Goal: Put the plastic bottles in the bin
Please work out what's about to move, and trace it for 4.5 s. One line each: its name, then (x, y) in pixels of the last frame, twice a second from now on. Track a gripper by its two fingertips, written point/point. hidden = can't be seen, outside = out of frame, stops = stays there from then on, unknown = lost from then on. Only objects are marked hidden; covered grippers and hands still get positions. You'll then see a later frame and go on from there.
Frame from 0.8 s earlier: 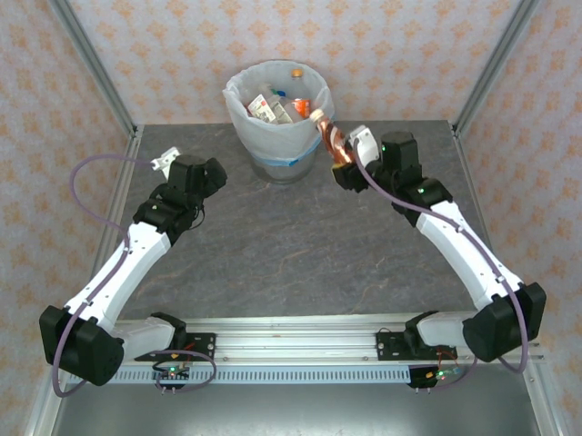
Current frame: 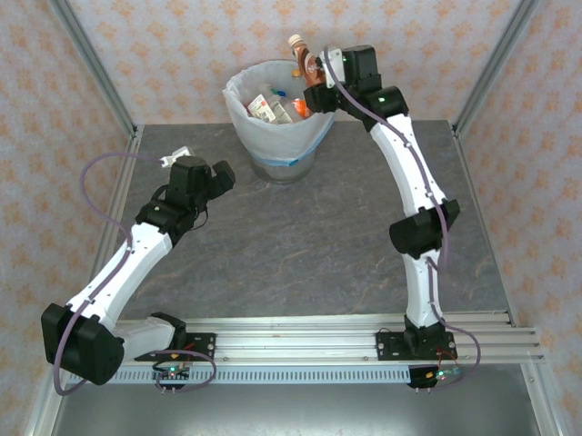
brown drink bottle with cream cap: (308, 65) (296, 83) (296, 95) (297, 96) stops
robot's left gripper: (192, 185)/(223, 169) (191, 186)/(222, 171) (192, 186)/(223, 171) (176, 189)/(208, 172) (146, 203)/(179, 186) (133, 213)/(164, 195) (159, 216)/(190, 207) (168, 208)/(199, 201) stops
robot's right gripper: (308, 95)/(325, 88) (292, 109)/(307, 103) (285, 101)/(315, 91) (303, 102)/(337, 89) (333, 134)/(369, 120) (368, 166)/(406, 162) (396, 197)/(430, 203) (396, 204)/(428, 211) (393, 208)/(424, 215) (395, 196)/(425, 204)

